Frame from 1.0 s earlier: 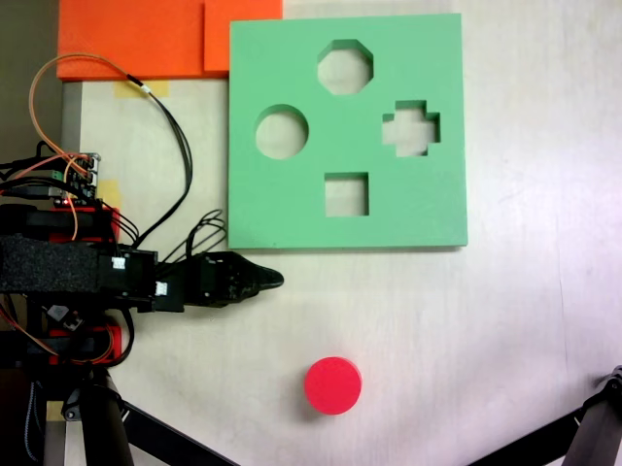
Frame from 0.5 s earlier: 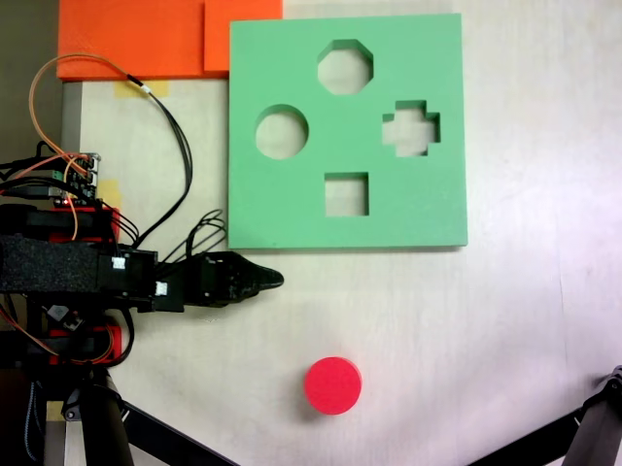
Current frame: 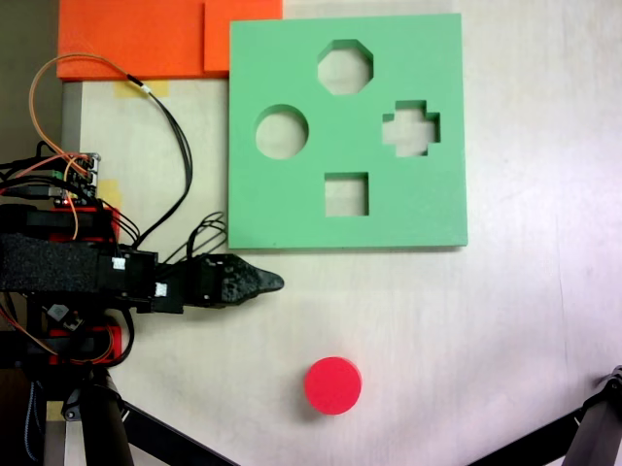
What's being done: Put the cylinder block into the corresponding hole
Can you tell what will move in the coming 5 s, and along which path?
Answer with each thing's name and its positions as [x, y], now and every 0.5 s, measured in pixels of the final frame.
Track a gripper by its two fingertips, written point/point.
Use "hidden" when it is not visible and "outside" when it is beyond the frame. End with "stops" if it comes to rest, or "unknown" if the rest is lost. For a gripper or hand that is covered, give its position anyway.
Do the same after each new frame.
red cylinder block: [332, 385] [332, 385] [332, 385] [332, 385] [334, 386] [345, 384] [363, 375] [358, 367] [347, 252] [302, 161] [281, 136]
gripper: [280, 290]/[240, 286] [271, 368]/[271, 328] [278, 392]/[286, 328] [313, 408]/[316, 336] [339, 421]/[346, 349] [353, 423]/[364, 352] [378, 400]/[383, 356] [369, 395]/[378, 350] [366, 283]/[363, 242] [323, 146]/[297, 128] [305, 132]/[274, 123]

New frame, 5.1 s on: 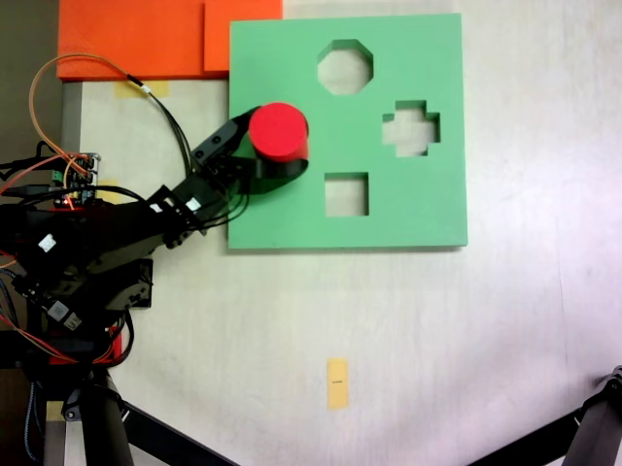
red cylinder block: [279, 133] [277, 112] [280, 110] [282, 115] [281, 120] [280, 126] stops
gripper: [305, 130]/[273, 122] [300, 103]/[266, 101] [304, 103]/[270, 100] [311, 111]/[277, 107] [309, 123]/[270, 120] [263, 160]/[233, 143] [318, 251]/[304, 227] [302, 269]/[272, 271] [281, 282]/[246, 283] stops

